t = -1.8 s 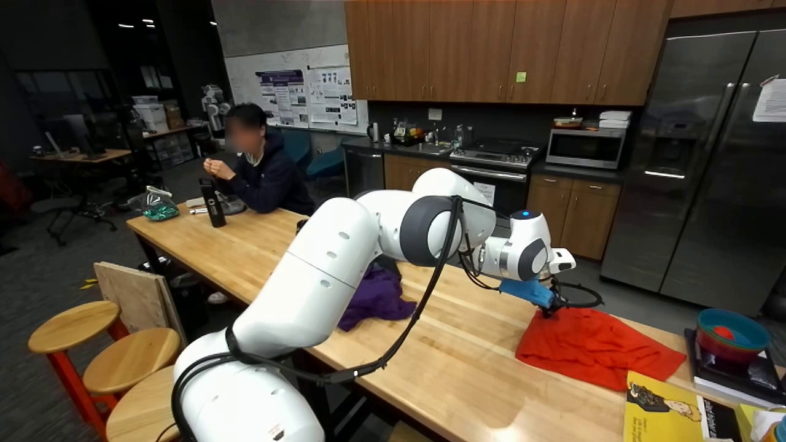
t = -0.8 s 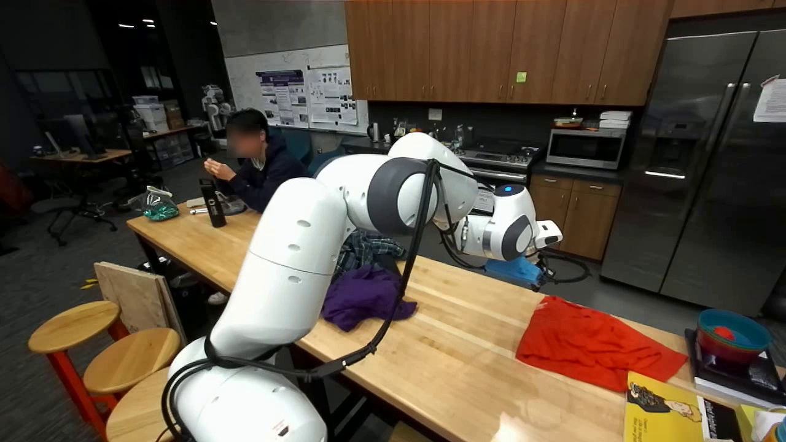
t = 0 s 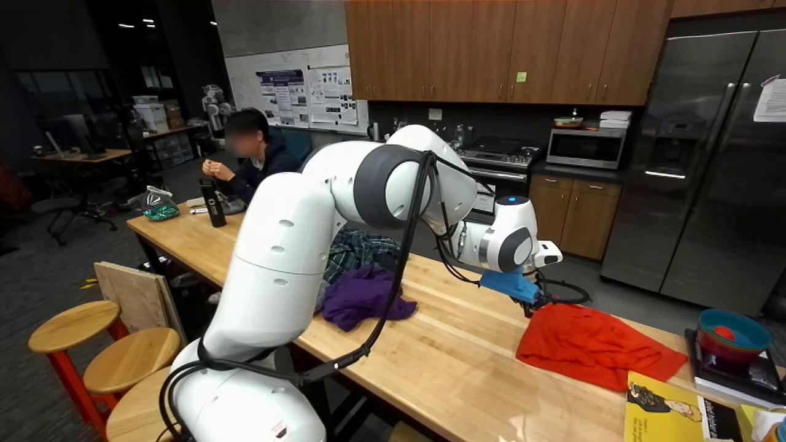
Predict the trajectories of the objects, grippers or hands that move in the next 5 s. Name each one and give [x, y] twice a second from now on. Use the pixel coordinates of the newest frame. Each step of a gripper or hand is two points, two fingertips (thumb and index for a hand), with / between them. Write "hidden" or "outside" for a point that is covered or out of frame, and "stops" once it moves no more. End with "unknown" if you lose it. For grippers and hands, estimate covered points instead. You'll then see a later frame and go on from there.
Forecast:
red cloth garment: [592, 345] [592, 345] [592, 345] [592, 345] [592, 345] [593, 345] [593, 345] [573, 331] [533, 313] [494, 312] [468, 316]
human hand on the left: [208, 162]/[203, 166] [207, 163]/[202, 167] [208, 163]/[203, 166] [210, 160]/[205, 162] [211, 158]/[205, 161] [210, 158]/[204, 162] [209, 158]/[204, 162] [211, 159]/[205, 161] [214, 154]/[209, 155] [230, 152]/[228, 149] [233, 153]/[232, 149]
gripper: [530, 316]/[530, 316] [541, 324]/[541, 324] [549, 327]/[548, 327] [563, 333]/[563, 333] [570, 322]/[570, 322] [565, 320]/[565, 320] [562, 325]/[561, 325] [547, 314]/[547, 314] [509, 299]/[509, 299] [472, 299]/[471, 299] [443, 308]/[442, 308]

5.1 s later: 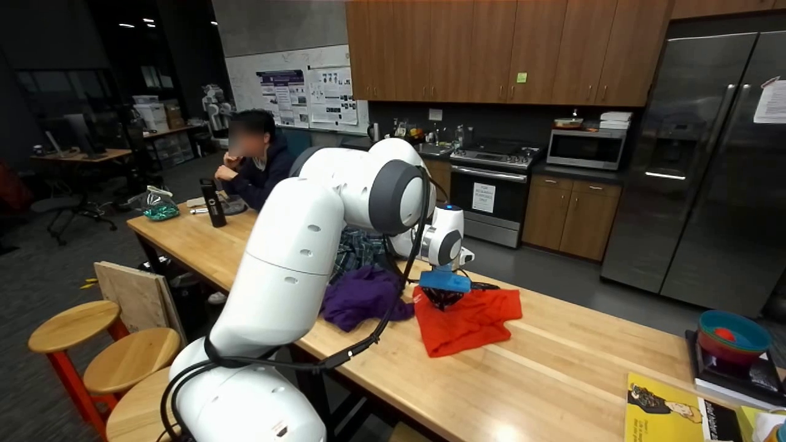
red cloth garment: [462, 318] [464, 325] [463, 326] [467, 322] [469, 323] [468, 338] [465, 349] stops
human hand on the left: [233, 153]/[232, 150] [233, 160]/[229, 159] [233, 158]/[229, 156] [228, 155]/[224, 153] [210, 158]/[204, 158] outside outside outside outside outside outside
human hand on the right: [225, 166]/[217, 169] [231, 162]/[223, 165] [233, 162]/[226, 164] [229, 161]/[222, 163] [222, 163]/[215, 165] outside [181, 196]/[173, 200] outside outside outside outside
gripper: [442, 313]/[442, 313] [447, 329]/[446, 328] [443, 327]/[442, 327] [448, 320]/[448, 320] [449, 320]/[449, 320] [448, 338]/[448, 338] [444, 349]/[444, 349] [449, 334]/[440, 331] [470, 314]/[445, 303] [480, 300]/[450, 287] [474, 302]/[444, 289]

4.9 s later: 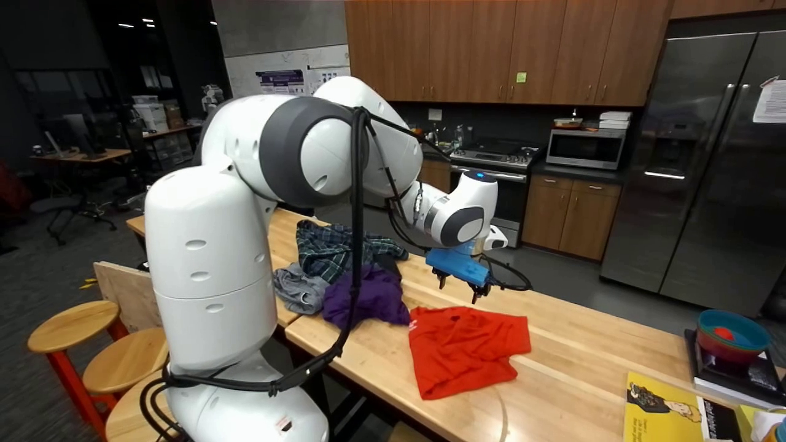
gripper: [473, 302]/[444, 289] [486, 305]/[454, 296] [522, 308]/[487, 302] [541, 299]/[506, 291] [542, 295]/[509, 288] [528, 307]/[497, 299] [523, 321]/[494, 313] [525, 325]/[496, 317] [526, 328]/[497, 320] [530, 330]/[507, 324] [526, 329]/[520, 327]

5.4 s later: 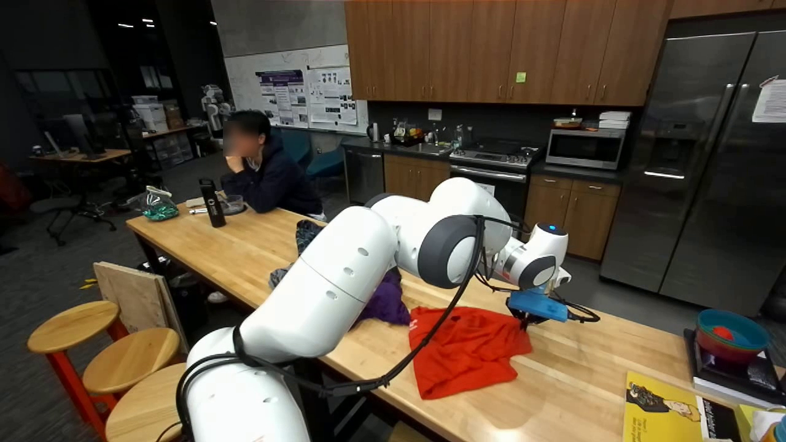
red cloth garment: [464, 350] [463, 350] [461, 351] [459, 351] [456, 351] [451, 351] [447, 351] [443, 350] stops
gripper: [524, 329]/[523, 328] [513, 329]/[512, 328] [496, 326]/[495, 325] [490, 315]/[489, 314] [469, 306]/[468, 306] [457, 293]/[456, 293] [443, 299]/[442, 299] [429, 304]/[429, 304] [419, 298]/[418, 298] [428, 284]/[427, 283] [429, 283]/[428, 283]

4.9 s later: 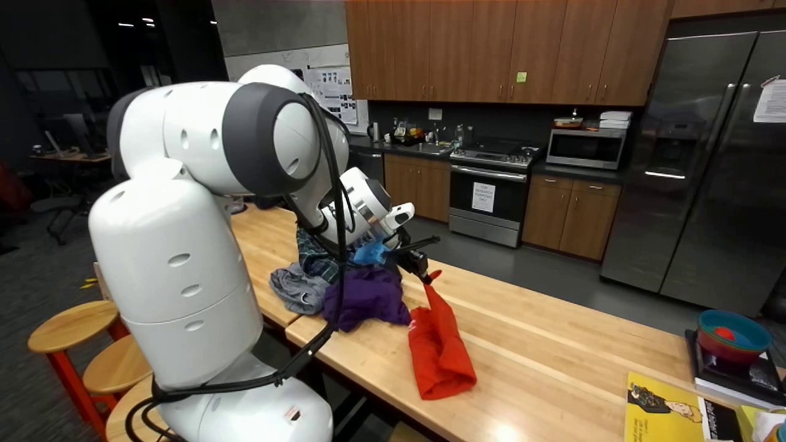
gripper: [430, 282]/[430, 282] [417, 287]/[417, 287] [413, 289]/[412, 289] [408, 296]/[407, 296] [411, 296]/[405, 297] [417, 293]/[401, 294] [435, 287]/[410, 287] [468, 286]/[437, 284] [478, 289]/[445, 284] [468, 306]/[435, 302] [464, 322]/[432, 318]

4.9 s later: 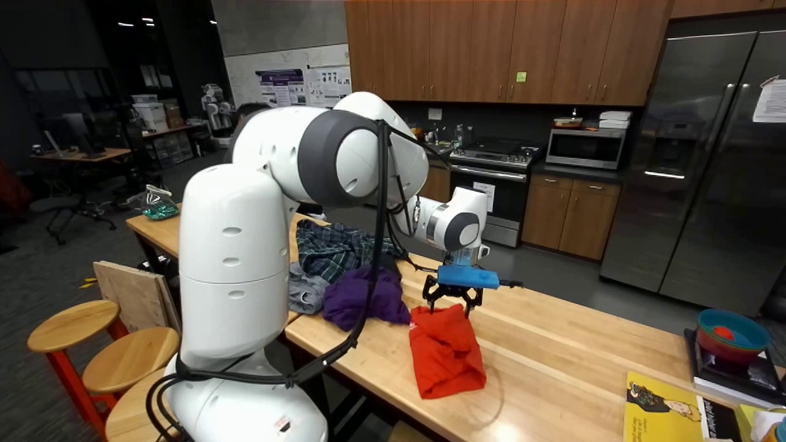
gripper: [465, 318]/[433, 314] [464, 333]/[433, 331] [458, 342]/[439, 341] [448, 342]/[448, 342] [452, 338]/[444, 338] [460, 336]/[435, 335] [455, 339]/[439, 338] [448, 341]/[448, 341] [460, 329]/[445, 328] [467, 328]/[438, 324] [467, 336]/[436, 329]

